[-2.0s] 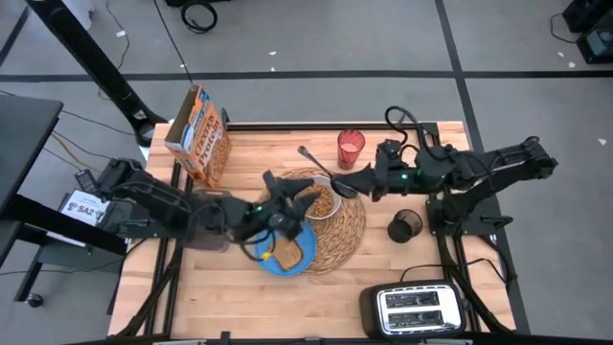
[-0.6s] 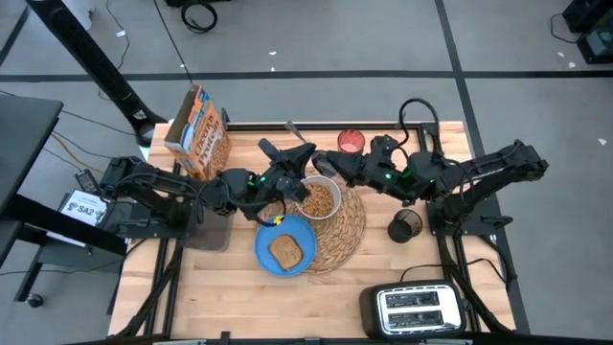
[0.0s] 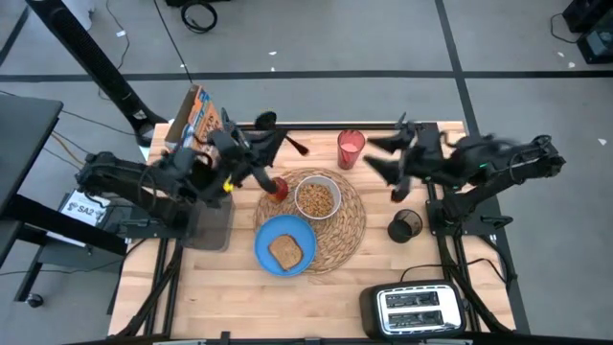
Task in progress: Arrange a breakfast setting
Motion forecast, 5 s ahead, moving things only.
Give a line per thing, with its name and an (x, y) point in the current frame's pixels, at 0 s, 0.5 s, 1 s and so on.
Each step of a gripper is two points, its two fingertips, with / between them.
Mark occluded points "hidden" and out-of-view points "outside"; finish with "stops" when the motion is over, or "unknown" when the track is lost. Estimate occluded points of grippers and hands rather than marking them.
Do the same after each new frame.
metal spoon with dark handle: (283, 134) (316, 168) (323, 170) (330, 173) (337, 175) (345, 195) (353, 215) (352, 217) stops
robot's left gripper: (285, 128)/(286, 128) (320, 163)/(320, 163) (328, 165)/(328, 166) (329, 167)/(329, 169) (326, 188)/(329, 206) (291, 211)/(293, 233) (269, 219)/(267, 243) (264, 222)/(263, 246) (264, 222)/(263, 246) (264, 219)/(264, 242) (264, 218)/(265, 241)
robot's right gripper: (363, 153)/(367, 137) (338, 207)/(336, 193) (334, 211)/(333, 202) (332, 204)/(332, 204) (342, 216)/(342, 216) (359, 230)/(359, 230) (352, 240)/(352, 240) (349, 244)/(349, 244) stops

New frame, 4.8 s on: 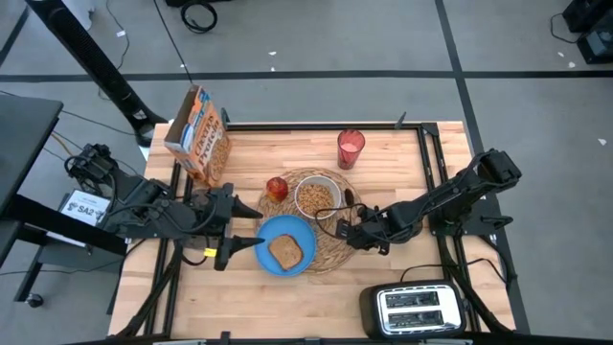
robot's right gripper: (348, 245)/(348, 245) (347, 243)/(347, 243) (349, 244)/(350, 244) (347, 246)/(347, 246) (343, 246)/(343, 246) (347, 246)/(349, 247) (348, 249)/(352, 250) (347, 245)/(352, 246) (345, 236)/(351, 236) (344, 217)/(350, 216) (346, 219)/(351, 218)

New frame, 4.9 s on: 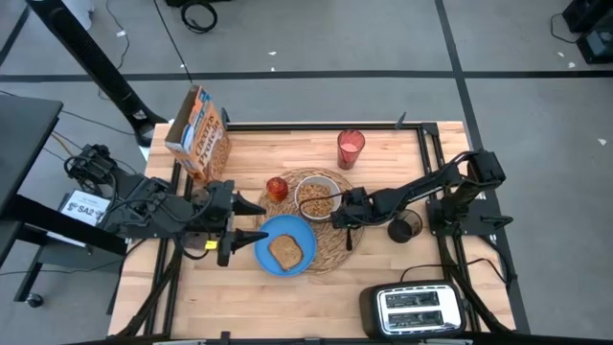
robot's left gripper: (268, 213)/(269, 235) (269, 209)/(270, 231) (274, 197)/(277, 214) (297, 200)/(296, 206) (291, 183)/(291, 184) (282, 194)/(283, 196) (261, 202)/(261, 204) (241, 214)/(240, 216) stops
robot's right gripper: (346, 218)/(351, 217) (346, 220)/(351, 219) (350, 215)/(356, 212) (347, 215)/(347, 215) (381, 200)/(381, 200) (407, 201)/(407, 201) (402, 196)/(401, 195) (384, 204)/(384, 203) stops

